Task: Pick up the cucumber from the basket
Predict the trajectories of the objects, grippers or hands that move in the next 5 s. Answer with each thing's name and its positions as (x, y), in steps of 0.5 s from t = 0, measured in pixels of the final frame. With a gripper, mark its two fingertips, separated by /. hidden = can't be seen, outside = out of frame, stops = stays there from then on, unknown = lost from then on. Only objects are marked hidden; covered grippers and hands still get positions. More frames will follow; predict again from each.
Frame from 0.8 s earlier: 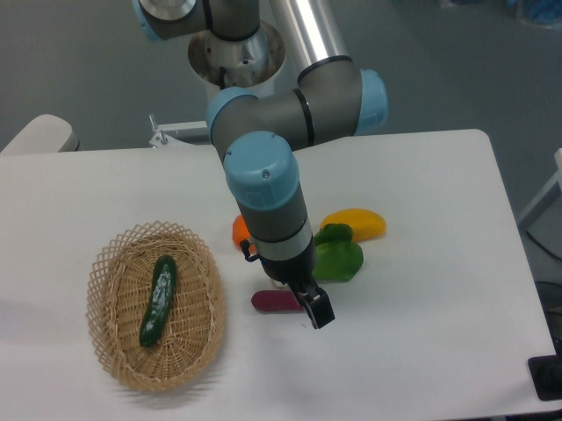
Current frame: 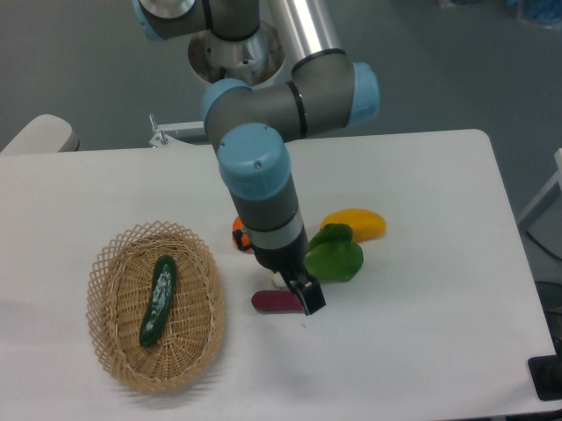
green cucumber: (159, 301) (159, 301) (159, 301) (159, 301) (159, 301) (159, 301) (156, 300) (151, 308) (172, 310) (231, 295) (266, 287)
gripper: (314, 315)/(285, 275) (261, 290)/(220, 265) (218, 287)/(171, 275) (196, 301)/(150, 291) (184, 302)/(141, 289) (180, 302)/(138, 290) (168, 304)/(152, 299) (163, 307)/(151, 302) (176, 314)/(162, 309) (238, 300)/(224, 292) (291, 292)/(277, 283)

